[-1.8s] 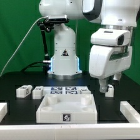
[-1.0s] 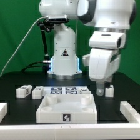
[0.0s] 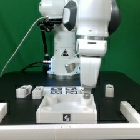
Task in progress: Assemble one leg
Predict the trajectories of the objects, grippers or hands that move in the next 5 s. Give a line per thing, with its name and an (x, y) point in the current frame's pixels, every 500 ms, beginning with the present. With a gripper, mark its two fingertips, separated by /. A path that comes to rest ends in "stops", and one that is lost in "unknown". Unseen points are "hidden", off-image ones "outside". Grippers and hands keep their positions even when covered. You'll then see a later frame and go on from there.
white square tabletop: (67, 108) (67, 108) (67, 108) (67, 108) (67, 108) (67, 110) (70, 110) (74, 111) (83, 111) (101, 113) (103, 115)
gripper: (86, 98)/(86, 91) (77, 100)/(78, 92) (73, 99)/(74, 92) (69, 104)/(71, 96) (66, 104)/(67, 99) (67, 102)/(67, 101) (67, 102)/(67, 101) (71, 104)/(71, 103) (76, 104)/(76, 103) (91, 105)/(91, 105) (92, 107)/(92, 106)

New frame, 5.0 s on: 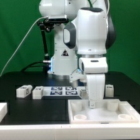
gripper: (92, 107)/(92, 106) (92, 107)/(92, 106) (93, 110)/(90, 104) (93, 110)/(90, 103) (93, 88)/(92, 84) (91, 86)/(94, 83) (87, 87)/(100, 84) (86, 88)/(104, 86) (96, 86)/(115, 85) (99, 85)/(117, 85) (98, 84)/(116, 84)

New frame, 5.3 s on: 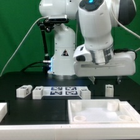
white table leg with tags: (109, 91) (109, 91) (109, 91) (109, 91) (109, 90) (108, 89) (107, 79) (105, 82) (107, 81) (108, 79) (111, 80)
gripper: (98, 84)/(116, 83) (100, 83)/(117, 83) (100, 88)/(118, 89) (101, 89)/(118, 90) (106, 89)/(113, 89) (105, 89)/(113, 89) (104, 76)/(112, 76) (102, 82)/(110, 81) (97, 74)/(105, 73) (99, 77)/(108, 76) (104, 78)/(113, 77)

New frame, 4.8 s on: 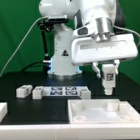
white table leg with tags: (109, 79) (115, 83) (120, 87) (123, 90) (124, 98) (126, 103) (124, 106) stops
gripper: (104, 77)/(114, 76) (104, 80)/(114, 79) (117, 88)/(127, 87) (117, 88)/(127, 87) (117, 97)/(127, 95) (119, 100)/(129, 98) (117, 104)/(127, 103) (114, 105)/(130, 102) (111, 105)/(133, 101) (113, 95)/(135, 92) (112, 98)/(134, 93)

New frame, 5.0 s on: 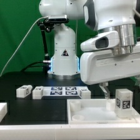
gripper: (112, 98)/(134, 93) (112, 101)/(135, 95) (118, 99)/(129, 96) (118, 99)/(129, 98) (121, 98)/(131, 99) (123, 97)/(130, 100) (116, 96)/outside (112, 101)/(139, 100) (114, 103)/(137, 101) (120, 103)/(131, 102) (119, 103)/(130, 104)

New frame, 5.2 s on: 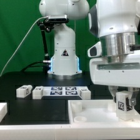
gripper: (121, 103)/(129, 105) (122, 103)/(127, 105) (118, 101)/(139, 104) (117, 102)/outside (117, 104)/outside (122, 103)/(134, 102) (120, 102)/(133, 103) (119, 103)/(129, 104) (120, 102)/(126, 104) (116, 101)/(133, 105) (114, 101)/outside

